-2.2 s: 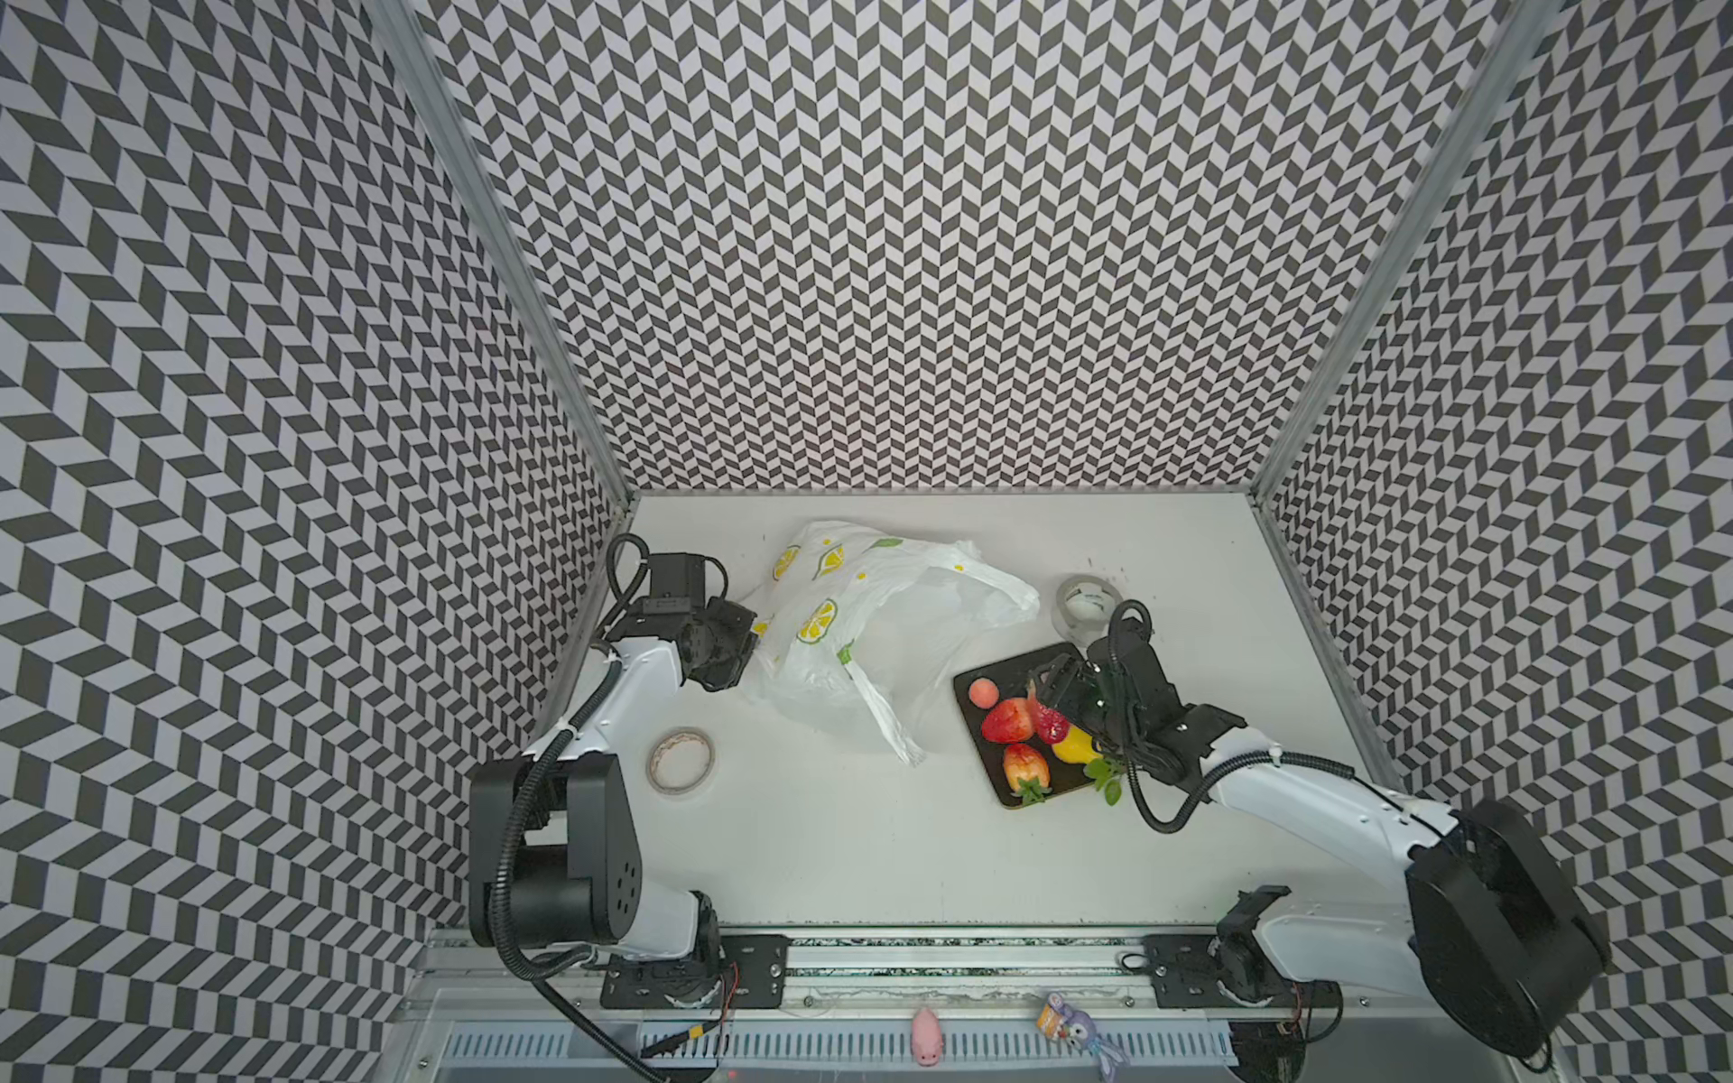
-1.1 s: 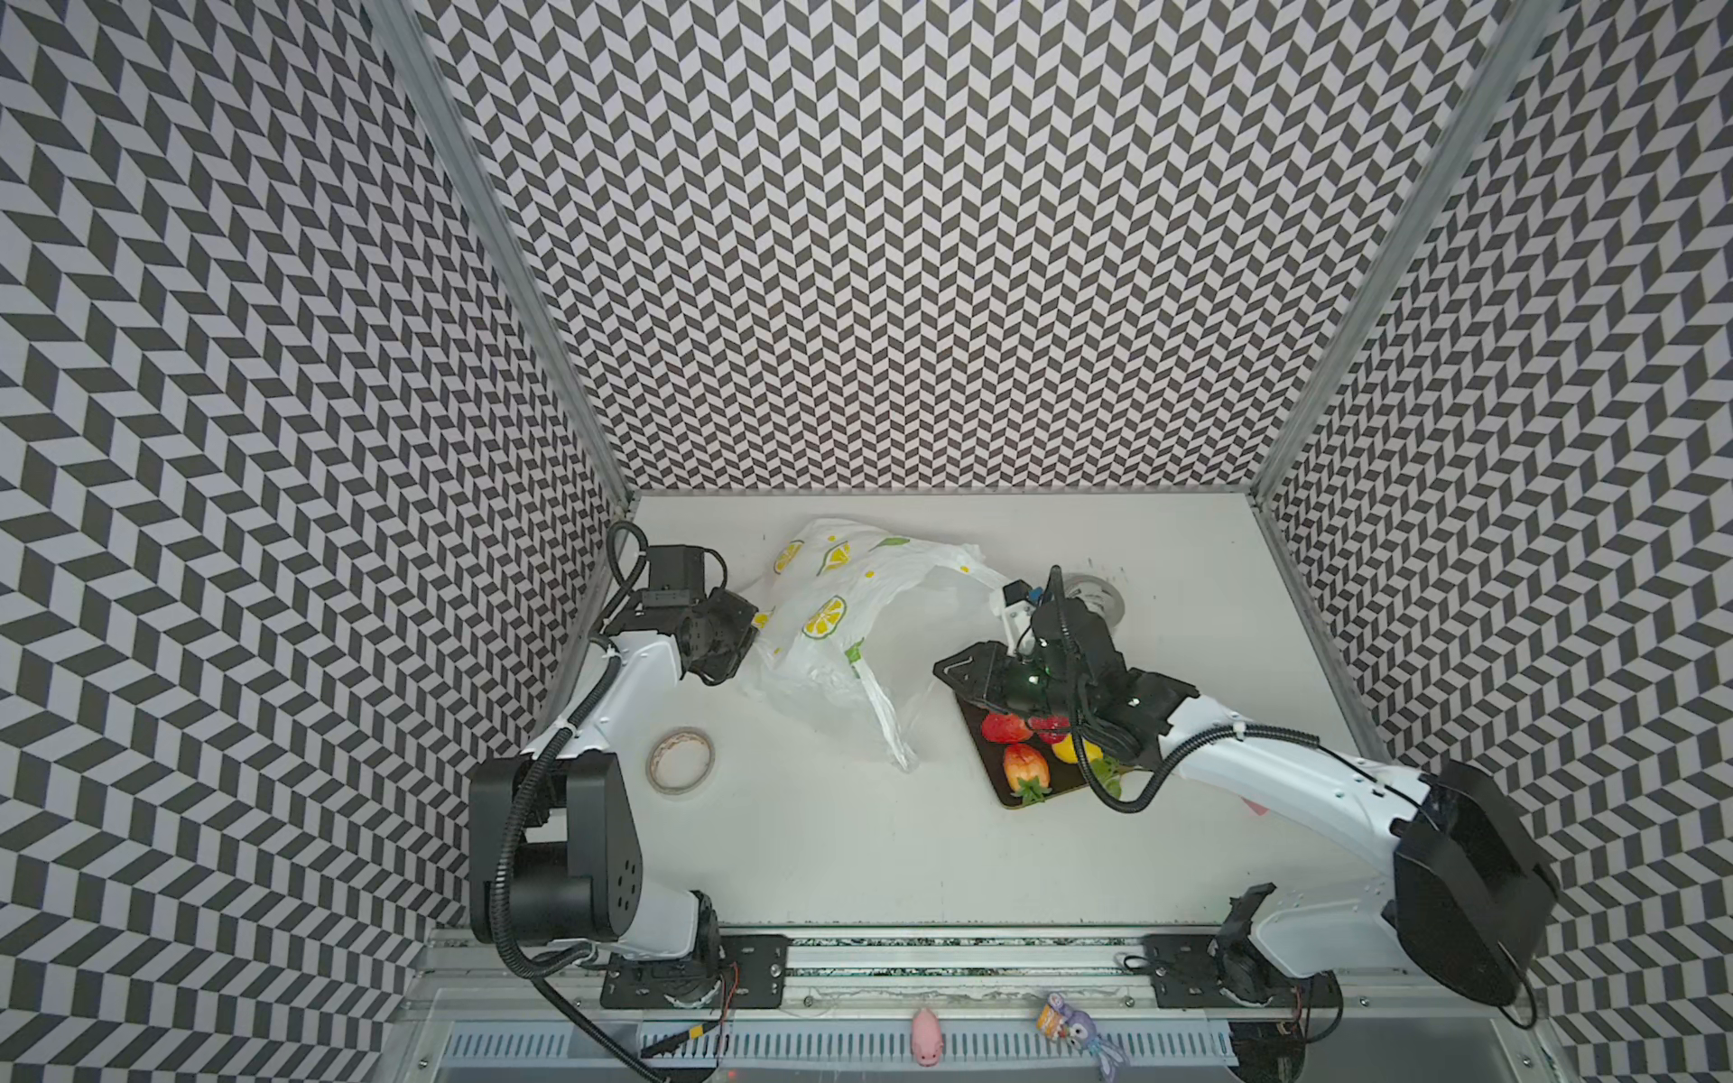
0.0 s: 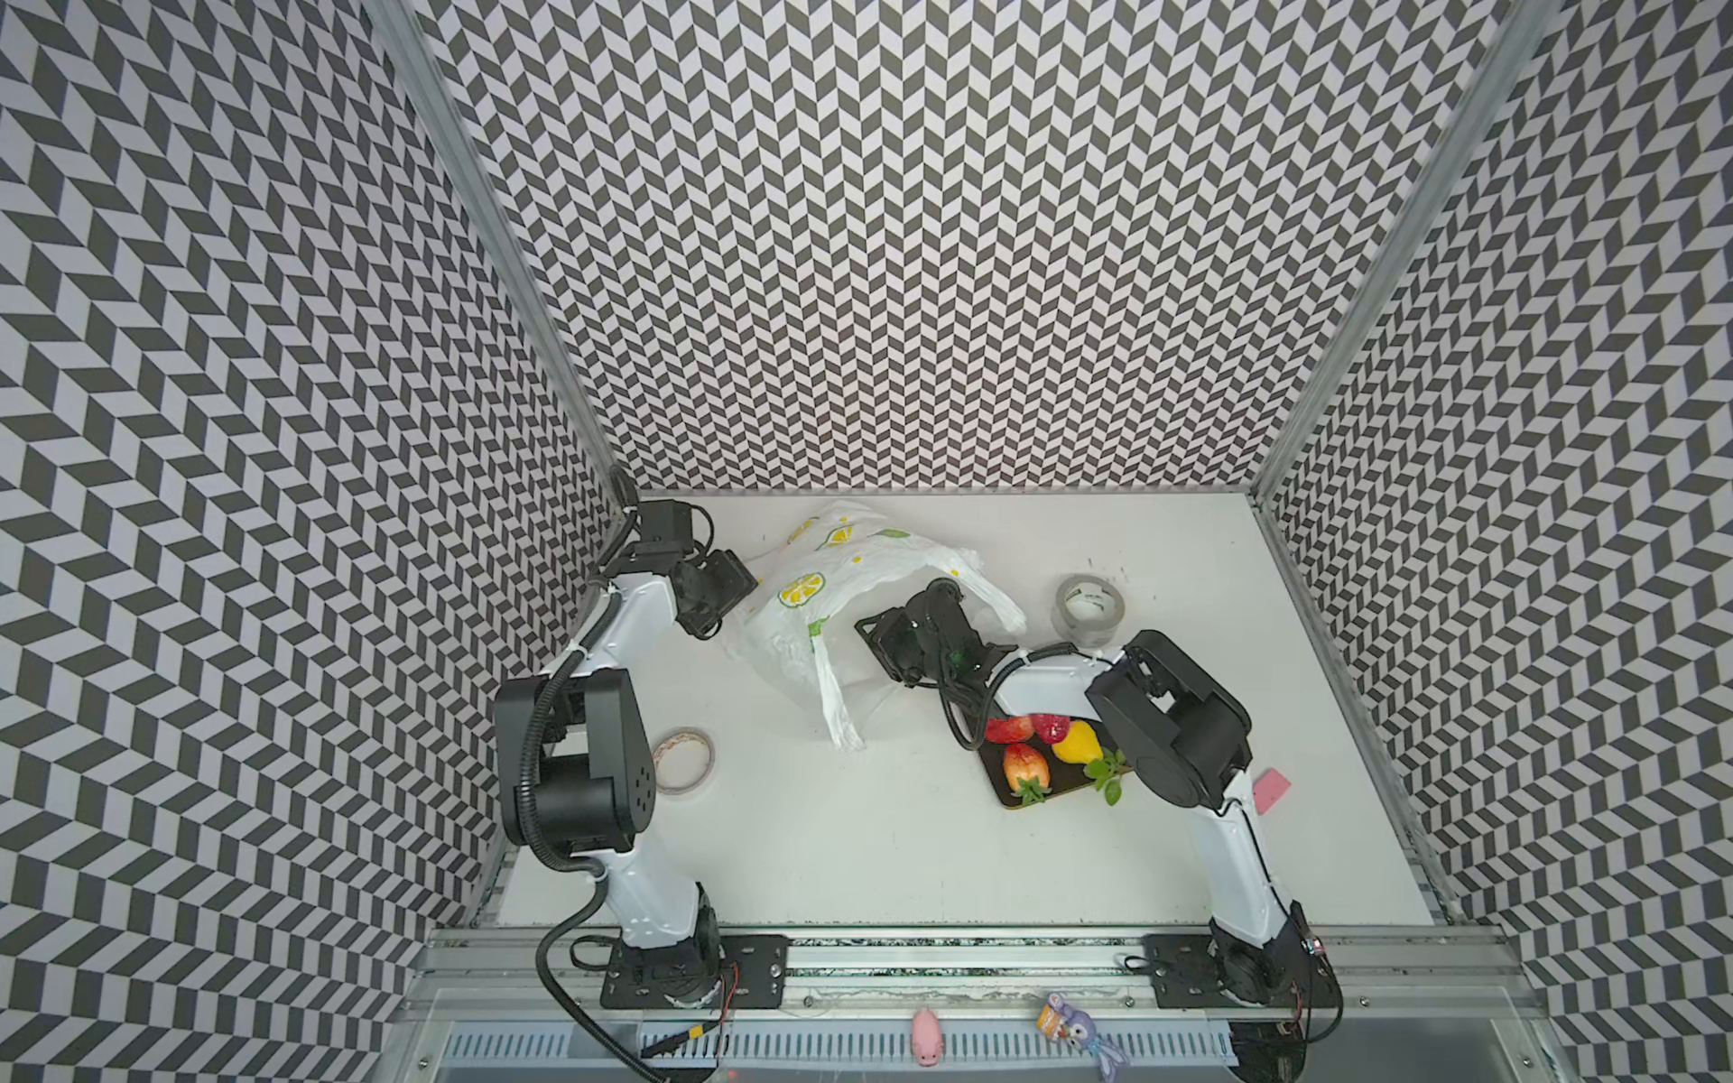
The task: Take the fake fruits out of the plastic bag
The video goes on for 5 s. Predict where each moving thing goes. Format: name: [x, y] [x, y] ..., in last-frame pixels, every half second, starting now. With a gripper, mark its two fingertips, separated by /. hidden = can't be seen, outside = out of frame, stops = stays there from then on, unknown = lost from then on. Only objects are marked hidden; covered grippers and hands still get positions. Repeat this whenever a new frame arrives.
white plastic bag with lemon print: [861, 612] [861, 615] [861, 617] [864, 617] [874, 623] [881, 629] [874, 631] [872, 631] [874, 638] [872, 644] [869, 653]
left gripper: [742, 560]/[755, 582] [850, 506]/[866, 560] [902, 596]/[891, 642] [872, 601]/[861, 628] [867, 628]/[857, 654] [868, 650]/[856, 674] [846, 619]/[841, 646] [852, 631]/[850, 654] [843, 671]/[837, 687] [810, 717]/[802, 728] [799, 734]/[791, 742]
right gripper: [856, 625]/[883, 663] [848, 620]/[877, 663] [856, 625]/[883, 666] [850, 623]/[877, 663] [856, 618]/[879, 657] [862, 617]/[883, 658] [851, 627]/[875, 659] [841, 615]/[859, 654] [830, 623]/[843, 660] [815, 644]/[826, 674] [834, 650]/[848, 674]

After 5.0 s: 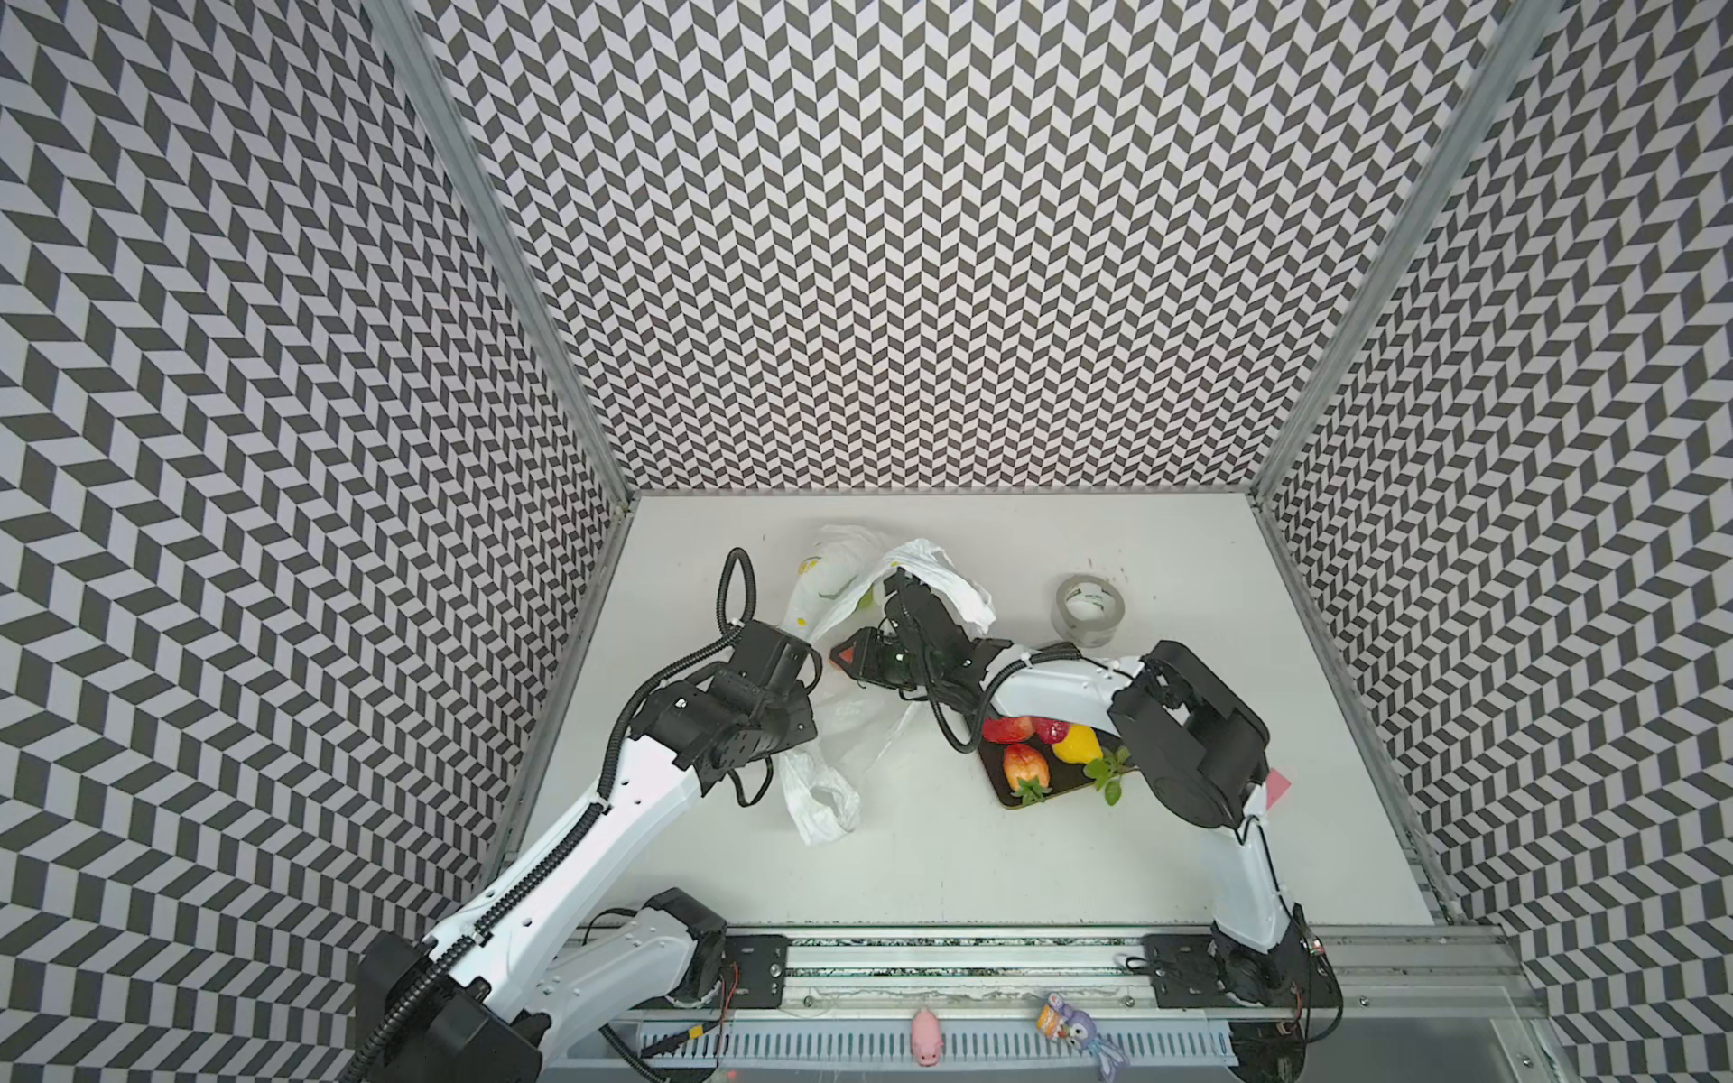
white plastic bag with lemon print: [869, 653] [877, 644] [904, 644] [907, 642] [909, 644] [910, 644] [910, 644] [910, 644] [910, 644] [910, 636] [914, 620]
small red-orange peach: [848, 655] [899, 669] [1059, 655] [1116, 696] hidden hidden [1097, 712] [1097, 712] [1097, 712] hidden hidden
left gripper: [799, 734]/[791, 742] [815, 707]/[807, 717] [818, 696]/[810, 707] [820, 677]/[812, 688] [827, 665]/[818, 676] [829, 661]/[820, 671] [829, 661]/[821, 672] [831, 663]/[823, 674] [831, 663]/[823, 674] [834, 666]/[825, 676] [839, 677]/[831, 688]
right gripper: [834, 650]/[848, 674] [883, 661]/[899, 685] [1043, 644]/[1053, 674] [1099, 682]/[1110, 712] [1106, 686]/[1112, 714] [1098, 686]/[1110, 715] [1070, 687]/[1089, 717] [923, 762]/[955, 785] [875, 698]/[896, 755] [892, 672]/[904, 714] [869, 647]/[881, 678]

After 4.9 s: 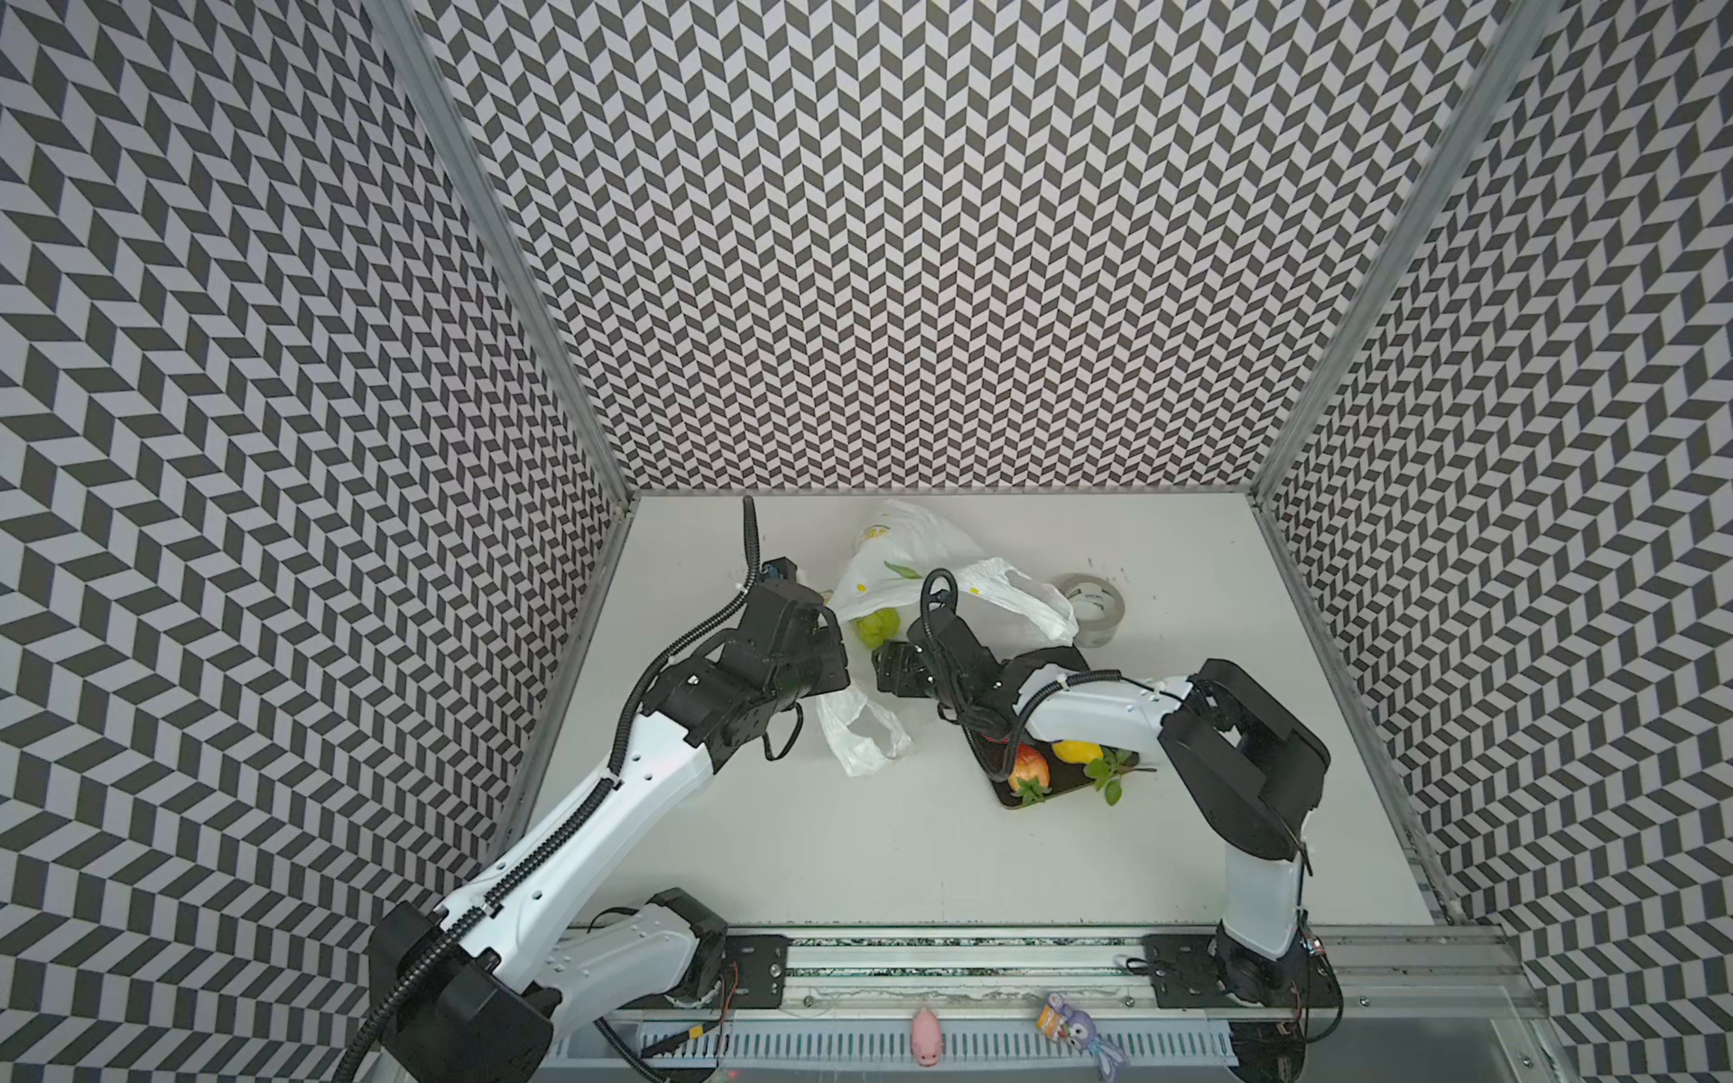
green pear: [877, 625] hidden hidden hidden [864, 634] [874, 648] [901, 679] [964, 697] [1050, 683] [1095, 657] [1074, 660]
left gripper: [839, 674]/[831, 685] [839, 690]/[831, 700] [841, 697]/[833, 708] [842, 699]/[834, 709] [841, 694]/[832, 704] [839, 682]/[831, 693] [836, 669]/[828, 680] [829, 658]/[820, 669] [820, 650]/[812, 661] stops
right gripper: [872, 650]/[883, 682] [856, 638]/[875, 661] [849, 625]/[870, 646] [848, 620]/[868, 642] [857, 620]/[865, 648] [872, 633]/[877, 667] [897, 664]/[911, 698] [961, 682]/[980, 716] [1050, 667]/[1067, 702] [1094, 640]/[1112, 674] [1072, 643]/[1091, 674]

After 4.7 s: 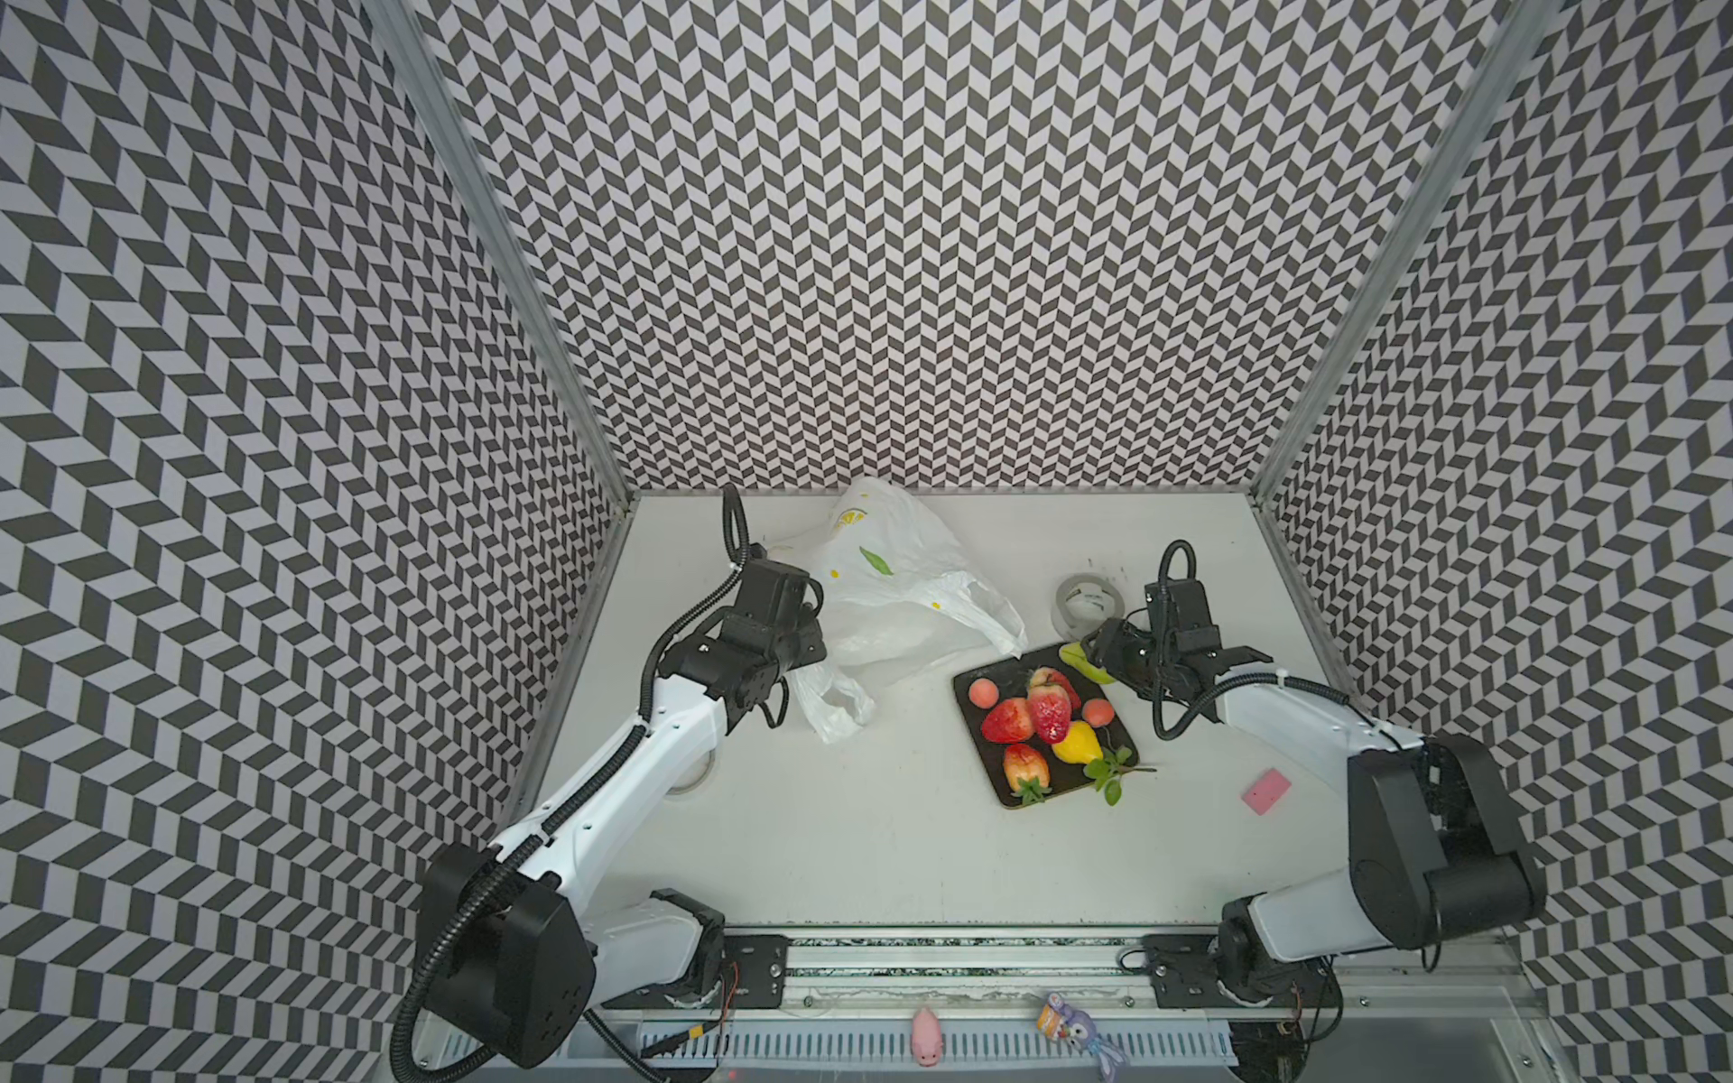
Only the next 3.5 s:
left gripper: [818, 647]/[810, 658] [815, 650]/[807, 661] [804, 647]/[793, 661] [797, 612]/[795, 645] [740, 564]/[761, 621] [716, 634]/[735, 682] [739, 628]/[759, 687] [747, 617]/[766, 680]
right gripper: [1083, 642]/[1102, 674] [1064, 644]/[1083, 674] [1075, 628]/[1091, 661] [1170, 580]/[1160, 616] [1201, 591]/[1182, 630] [1176, 617]/[1160, 662] [1144, 614]/[1136, 672] [1143, 609]/[1135, 669]

